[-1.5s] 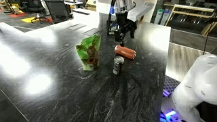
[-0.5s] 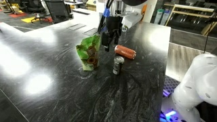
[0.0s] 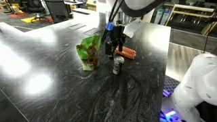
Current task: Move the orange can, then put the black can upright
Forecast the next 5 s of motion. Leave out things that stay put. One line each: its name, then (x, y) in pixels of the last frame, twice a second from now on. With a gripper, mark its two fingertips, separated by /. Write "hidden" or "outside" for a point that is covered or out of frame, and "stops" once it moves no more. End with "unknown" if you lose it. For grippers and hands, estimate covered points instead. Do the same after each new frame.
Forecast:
gripper: (120, 51)/(112, 59) (123, 55)/(115, 64) (119, 58)/(114, 64) (117, 61)/(115, 62) (119, 55)/(116, 57) (121, 49)/(115, 55) (125, 55)/(116, 62) (130, 57)/(122, 65) (128, 57)/(121, 65) (124, 56)/(117, 64) (124, 59)/(116, 66)

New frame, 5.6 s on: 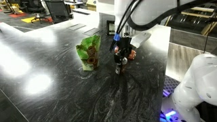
small black can: (121, 66) (121, 64) (125, 56) (134, 43) (144, 34) (140, 40) (136, 42) stops
gripper: (126, 61)/(120, 67) (125, 61)/(120, 66) (129, 53)/(125, 58) (140, 37)/(136, 41) (150, 30)/(147, 33) (144, 37)/(141, 40) (140, 39)/(138, 42) (141, 36)/(137, 40) (139, 27)/(135, 32) (133, 30)/(128, 34) (128, 33)/(124, 38)

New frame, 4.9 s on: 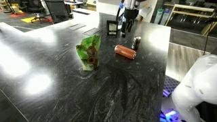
orange can: (125, 52) (125, 52) (125, 52) (125, 52) (125, 52) (125, 52) (125, 52) (125, 52) (125, 53) (127, 53) (130, 55)
gripper: (129, 32)/(124, 37) (128, 34)/(127, 41) (126, 32)/(131, 39) (123, 34)/(126, 41) (123, 40)/(121, 46) (122, 44)/(118, 50) (123, 47)/(118, 53) (123, 48)/(118, 54) (122, 51)/(118, 55) (122, 52)/(119, 57) (125, 53)/(124, 59)

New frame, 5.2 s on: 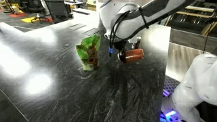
orange can: (131, 55) (136, 55) (136, 53) (136, 51) (137, 50) (138, 49) (137, 48) (136, 48) stops
gripper: (125, 55)/(125, 62) (130, 58)/(133, 64) (131, 56)/(136, 61) (132, 55)/(138, 59) (133, 55)/(139, 59) (133, 54)/(140, 57) (135, 49)/(141, 53) (133, 50)/(138, 55) (133, 50)/(138, 55) (132, 50)/(139, 56) (131, 50)/(137, 57)

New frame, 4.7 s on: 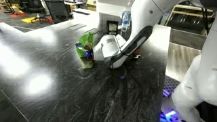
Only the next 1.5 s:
gripper: (132, 49)/(139, 56) (127, 52)/(133, 59) (121, 46)/(125, 54) (120, 36)/(121, 44)

